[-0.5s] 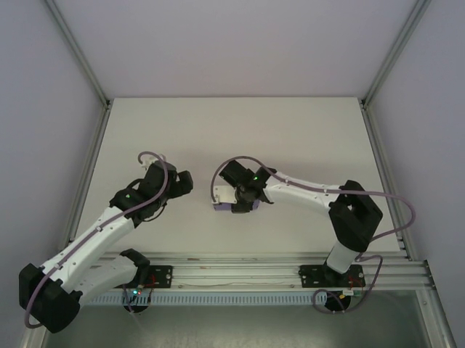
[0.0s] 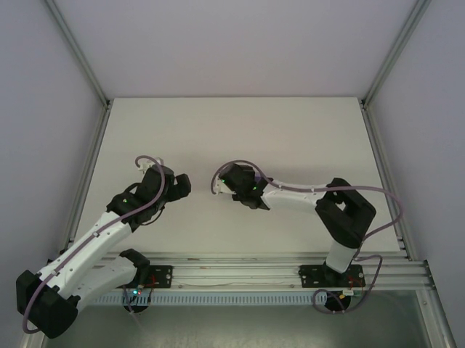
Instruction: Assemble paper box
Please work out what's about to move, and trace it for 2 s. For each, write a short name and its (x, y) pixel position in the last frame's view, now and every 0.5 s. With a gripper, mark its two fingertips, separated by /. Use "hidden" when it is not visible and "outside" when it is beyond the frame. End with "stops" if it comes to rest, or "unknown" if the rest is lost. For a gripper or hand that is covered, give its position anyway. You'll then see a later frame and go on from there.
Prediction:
robot's left gripper: (156, 186)/(183, 180) (156, 185)/(183, 179) (139, 163)/(166, 154) (124, 165)/(150, 157) (128, 171)/(153, 165)
robot's right gripper: (237, 187)/(235, 172) (241, 207)/(239, 180) (287, 157)/(314, 146) (308, 167)/(334, 166) (315, 157)/(339, 159)

